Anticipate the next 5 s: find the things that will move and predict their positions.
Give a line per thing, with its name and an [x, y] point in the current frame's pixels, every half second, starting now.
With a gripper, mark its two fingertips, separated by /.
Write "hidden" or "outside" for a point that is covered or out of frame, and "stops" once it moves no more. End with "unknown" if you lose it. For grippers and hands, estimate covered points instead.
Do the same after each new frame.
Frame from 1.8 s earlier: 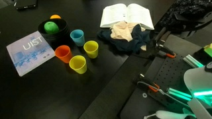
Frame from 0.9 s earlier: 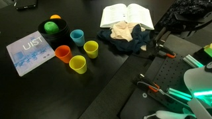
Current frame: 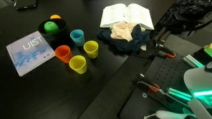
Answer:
gripper: outside outside outside outside outside/[67, 10] [75, 10]/[70, 22] [84, 18]/[80, 29] [72, 24]/[68, 35] [64, 31]/[60, 42] [57, 39]/[53, 50] [57, 46]/[52, 58]

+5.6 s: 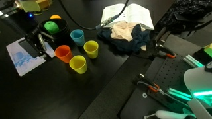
yellow cup: [78, 64] [78, 64] [78, 64] [78, 64] [78, 64] [78, 64] [78, 64] [78, 64] [74, 64] stops
gripper: [56, 48]/[52, 60] [27, 26]/[19, 39] outside [29, 14]/[24, 28] [52, 30]/[50, 43] [54, 31]/[51, 43] [67, 35]/[64, 46] [75, 51]/[73, 61] [68, 45]/[65, 54] [68, 40]/[65, 50] [67, 43]/[64, 52]

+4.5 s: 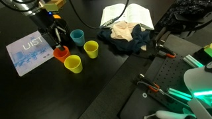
orange cup: [62, 55] [62, 55] [62, 55] [62, 55] [63, 54] [65, 48] [66, 39] [68, 29] [70, 26] [73, 27] [75, 31]
gripper: [68, 40]/[65, 50] [67, 43]/[65, 52] [65, 44]/[63, 54] [67, 47]/[66, 54] [67, 50]/[67, 51] [65, 48]/[65, 48] [65, 34]/[64, 34] [70, 23]/[70, 24] [72, 19]/[72, 19] [76, 23]/[76, 23] [79, 27]/[79, 28]

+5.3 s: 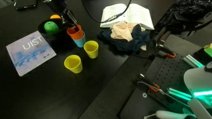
yellow cup: [74, 64] [74, 64] [74, 64] [74, 64] [74, 64] [74, 64] [74, 64] [74, 65] [74, 67] [71, 56] [68, 45]
gripper: [78, 30]/[78, 30] [78, 28]/[77, 32] [75, 18]/[73, 27] [77, 23]/[74, 31] [84, 33]/[80, 42] [76, 45]/[73, 56] [74, 50]/[72, 62] [77, 56]/[76, 65] [78, 62]/[78, 64] [75, 60]/[75, 60] [70, 43]/[70, 43]

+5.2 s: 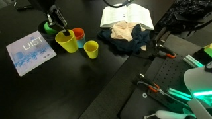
orange cup: [78, 36] [77, 36] [77, 36] [77, 36] [76, 37] [75, 39] [75, 40] stops
blue cup: [78, 39] [78, 39] [78, 39] [78, 39] [77, 40] [76, 42] [76, 43] stops
yellow cup: [67, 41] [69, 28] [72, 24] [74, 26] [71, 29] [71, 33] [72, 37] stops
gripper: [68, 34]/[68, 35] [69, 21]/[69, 21] [72, 16]/[72, 17] [76, 21]/[76, 21] [72, 23]/[71, 24] [71, 27]/[71, 27] [73, 31]/[73, 33] [74, 28]/[73, 35] [74, 18]/[72, 27] [82, 22]/[80, 30] [90, 26]/[88, 34]

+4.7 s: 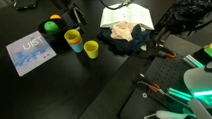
yellow cup: [91, 49] [91, 49] [91, 49] [91, 49] [91, 50] [90, 51] [88, 51] stops
gripper: [86, 25]/[84, 33] [89, 26]/[86, 35] [88, 26]/[84, 36] [94, 30]/[90, 40] [97, 37]/[92, 47] [97, 44]/[92, 54] [94, 43]/[90, 53] [93, 41]/[89, 52] [94, 44]/[90, 54] [93, 45]/[89, 54] [91, 48]/[90, 51]

